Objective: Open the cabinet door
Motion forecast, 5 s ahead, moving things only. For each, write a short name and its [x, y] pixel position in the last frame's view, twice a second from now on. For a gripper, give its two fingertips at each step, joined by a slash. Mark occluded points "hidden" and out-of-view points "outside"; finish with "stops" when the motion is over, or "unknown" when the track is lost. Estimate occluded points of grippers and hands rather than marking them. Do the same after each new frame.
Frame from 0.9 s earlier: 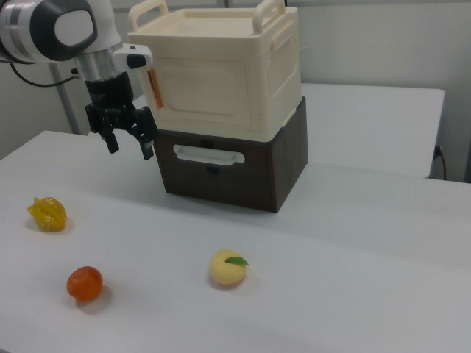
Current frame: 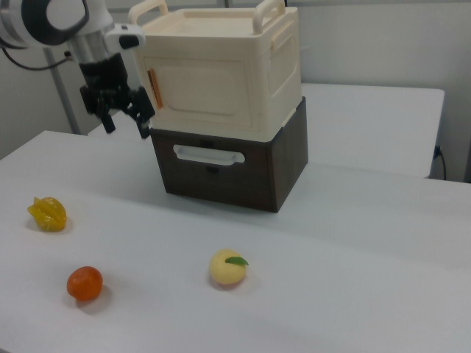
gripper: [146, 139]/[114, 134] [152, 108]/[122, 105] [162, 93]/[133, 89] [166, 89]/[142, 87] [164, 89]/[147, 88] [159, 91]/[149, 91] [156, 93]/[150, 93] [155, 94]/[150, 94] [152, 97]/[148, 97] [151, 107]/[140, 106] [146, 107]/[119, 105]

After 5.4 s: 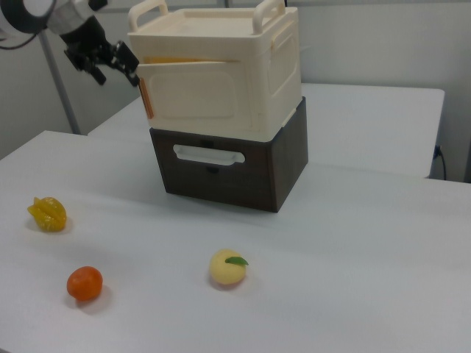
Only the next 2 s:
cream cabinet door with orange handle: [194, 98] [193, 99] [192, 101] [190, 105] [195, 111]
gripper: [137, 85]/[106, 83] [138, 48]/[107, 48] [139, 59]/[109, 58] [137, 77]/[106, 77] [127, 93]/[96, 92]

